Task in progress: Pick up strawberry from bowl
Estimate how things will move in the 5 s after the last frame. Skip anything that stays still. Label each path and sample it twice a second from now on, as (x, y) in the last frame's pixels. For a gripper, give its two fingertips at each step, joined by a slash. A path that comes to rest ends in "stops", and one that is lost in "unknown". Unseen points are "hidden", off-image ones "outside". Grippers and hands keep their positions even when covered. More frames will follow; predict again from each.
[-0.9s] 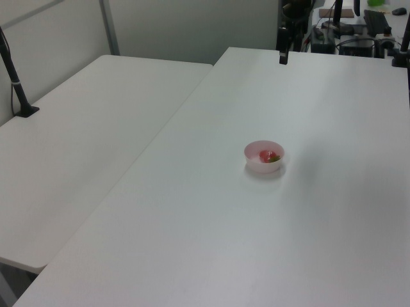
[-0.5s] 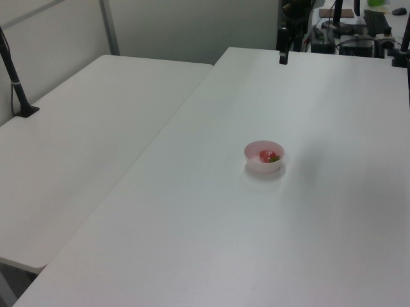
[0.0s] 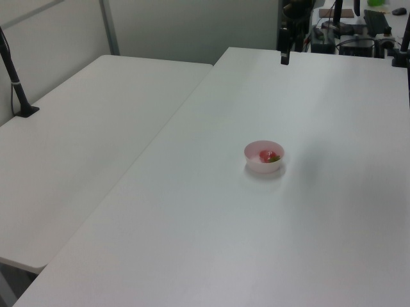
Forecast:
gripper: (298, 53)/(285, 64) (299, 53)/(286, 65) (299, 54)/(286, 66) (300, 55)/(288, 67) (300, 56)/(288, 68) (280, 88)/(264, 99) (265, 132)/(250, 144) (267, 144)/(253, 156) (272, 150)/(259, 162) (274, 154)/(262, 166) (272, 157)/(263, 165)

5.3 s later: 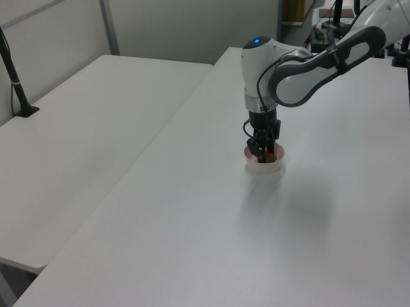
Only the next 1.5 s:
red strawberry: (267, 156) (267, 130) (286, 108) (292, 100)
gripper: (270, 155)/(262, 163) (269, 127)/(261, 134) (294, 97)/(287, 103) (297, 104)/(290, 111)

